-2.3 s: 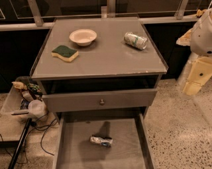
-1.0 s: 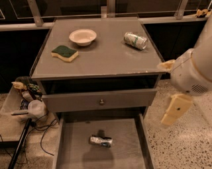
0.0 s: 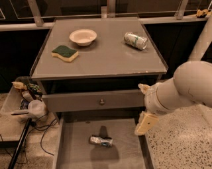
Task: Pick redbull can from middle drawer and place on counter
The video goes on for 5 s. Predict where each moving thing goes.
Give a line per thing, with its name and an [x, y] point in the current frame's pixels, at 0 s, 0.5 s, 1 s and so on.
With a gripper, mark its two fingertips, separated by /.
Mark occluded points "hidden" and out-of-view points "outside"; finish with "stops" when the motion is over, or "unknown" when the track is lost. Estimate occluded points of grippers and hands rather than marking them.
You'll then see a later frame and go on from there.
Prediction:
robot gripper with yellow fingers: [139, 85]/[137, 134] [138, 88]/[137, 136] [135, 97]/[134, 143] [135, 109]/[133, 153] [133, 117]/[129, 159] [131, 119]/[125, 158] [130, 120]/[123, 158] [126, 121]/[119, 158] [121, 122]/[114, 158] [118, 123]/[110, 158] [117, 125]/[110, 159]

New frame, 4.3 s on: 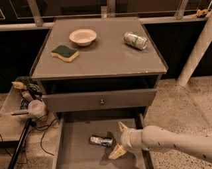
robot gripper with yellow fingers: [119, 122]/[111, 158] [117, 124]/[110, 159] [116, 127]/[109, 160] [114, 127]/[107, 159] [112, 128]/[106, 159] [110, 129]/[104, 157] [107, 134]/[103, 151] [106, 137]/[103, 147] [106, 137]/[103, 146] [106, 136]/[104, 147] [107, 136]/[105, 147]

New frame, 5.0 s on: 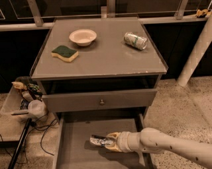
crushed silver Red Bull can: [102, 142] [103, 135] [104, 128] [113, 114] [121, 100] [121, 98] [121, 90] [121, 78] [119, 65] [117, 54] [119, 48]
robot gripper with yellow fingers: [107, 136]/[105, 147] [108, 129]/[106, 140] [109, 122]/[108, 134] [119, 108]/[118, 120] [127, 93]/[125, 106] [126, 92]/[124, 105] [127, 84]/[125, 97] [128, 71]/[126, 84] [125, 58]/[124, 70] [124, 47]/[122, 58] [127, 43]/[124, 53]

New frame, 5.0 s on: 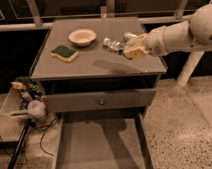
crushed silver Red Bull can: [119, 48] [115, 51] [112, 53] [111, 46] [119, 36] [119, 38] [118, 43] [116, 49] [115, 54] stops
robot gripper with yellow fingers: [127, 43]/[124, 53] [123, 46]/[120, 56] [120, 49]/[116, 58] [118, 41]/[114, 50] [125, 31]/[121, 41] [125, 34]/[122, 42] [124, 38]/[121, 47] [122, 43]/[119, 52] [120, 49]/[118, 57] [120, 49]/[118, 58] [119, 50]/[117, 59]

